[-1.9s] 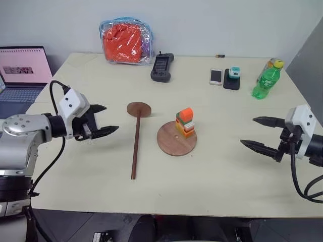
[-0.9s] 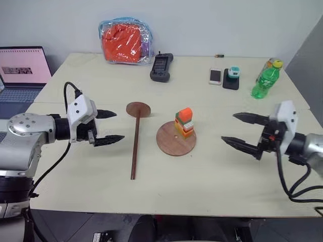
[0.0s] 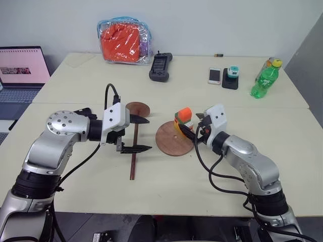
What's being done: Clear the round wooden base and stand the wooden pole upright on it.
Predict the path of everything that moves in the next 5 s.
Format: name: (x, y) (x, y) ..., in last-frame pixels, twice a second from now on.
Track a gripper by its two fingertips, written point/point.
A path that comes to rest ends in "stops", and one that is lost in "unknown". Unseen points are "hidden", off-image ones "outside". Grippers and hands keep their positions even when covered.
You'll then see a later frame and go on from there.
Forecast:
multicoloured toy block stack: (185, 123) (184, 123) (199, 116) (231, 118) (266, 129) (276, 132) stops
left gripper: (150, 122)/(152, 147) (152, 123)/(154, 148) (159, 118)/(163, 143) (179, 113)/(185, 138) (204, 110)/(211, 134) (193, 100)/(202, 123) (148, 98)/(159, 116) (124, 114)/(136, 123) (132, 126)/(141, 126) (140, 131)/(147, 129) (143, 135)/(147, 134)
right gripper: (195, 114)/(178, 124) (191, 116)/(177, 124) (205, 112)/(193, 118) (235, 113)/(223, 118) (268, 122)/(257, 125) (294, 115)/(271, 119) (269, 108)/(249, 126) (221, 116)/(214, 143) (205, 124)/(201, 153) (205, 127)/(201, 157) (204, 129)/(201, 160)

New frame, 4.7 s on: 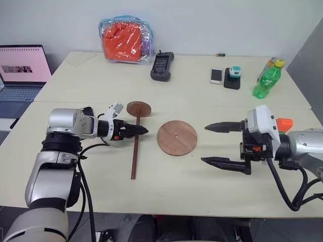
wooden pole with round disc cap: (137, 131) (139, 131) (144, 118) (181, 64) (184, 71) (187, 77) (187, 83) (186, 84) (182, 85) (181, 87) (181, 90)
left gripper: (141, 134)/(149, 131) (144, 136)/(146, 135) (145, 126)/(147, 125) (180, 87)/(182, 89) (183, 93)/(185, 95) (186, 99)/(189, 101) (187, 103)/(189, 105) (185, 104)/(188, 106) (183, 105)/(185, 107) (182, 107)/(185, 109) (182, 110)/(184, 111)
right gripper: (204, 128)/(201, 158) (204, 130)/(201, 160) (205, 130)/(202, 160) (211, 125)/(203, 153) (210, 129)/(199, 155) (209, 133)/(195, 156) (209, 134)/(194, 155) (209, 135)/(195, 155) stops

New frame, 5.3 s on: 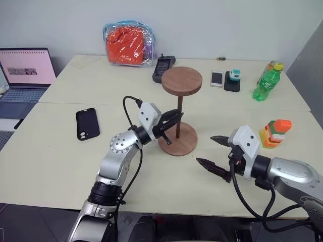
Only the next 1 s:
left gripper: (181, 111)/(184, 113) (177, 117)/(183, 126) (171, 120)/(179, 133)

